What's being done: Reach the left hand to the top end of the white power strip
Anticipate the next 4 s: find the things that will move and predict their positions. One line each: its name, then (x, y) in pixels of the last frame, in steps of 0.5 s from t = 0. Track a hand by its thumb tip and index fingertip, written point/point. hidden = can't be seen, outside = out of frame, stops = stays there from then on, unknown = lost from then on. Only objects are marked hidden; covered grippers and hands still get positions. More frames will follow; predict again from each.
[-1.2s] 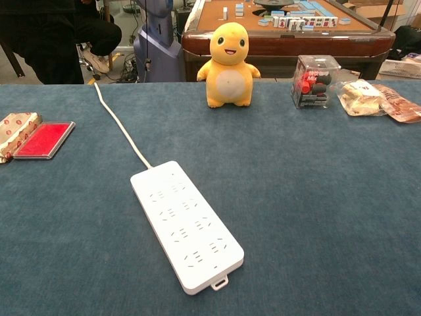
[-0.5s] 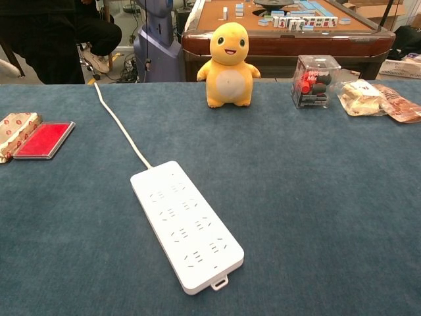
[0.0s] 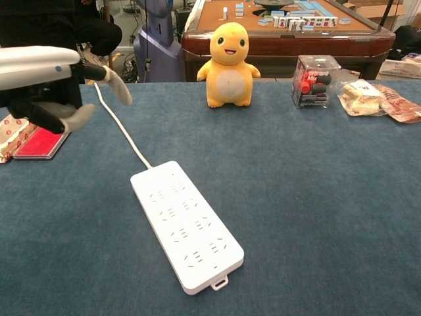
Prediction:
left robot hand: (93, 106)/(130, 103) (129, 140)/(160, 137) (129, 165)/(158, 160) (126, 175)/(155, 170) (131, 180)/(158, 176) (133, 183)/(160, 179) (132, 184)/(159, 181) (100, 152)/(131, 141) (45, 97)/(83, 73)

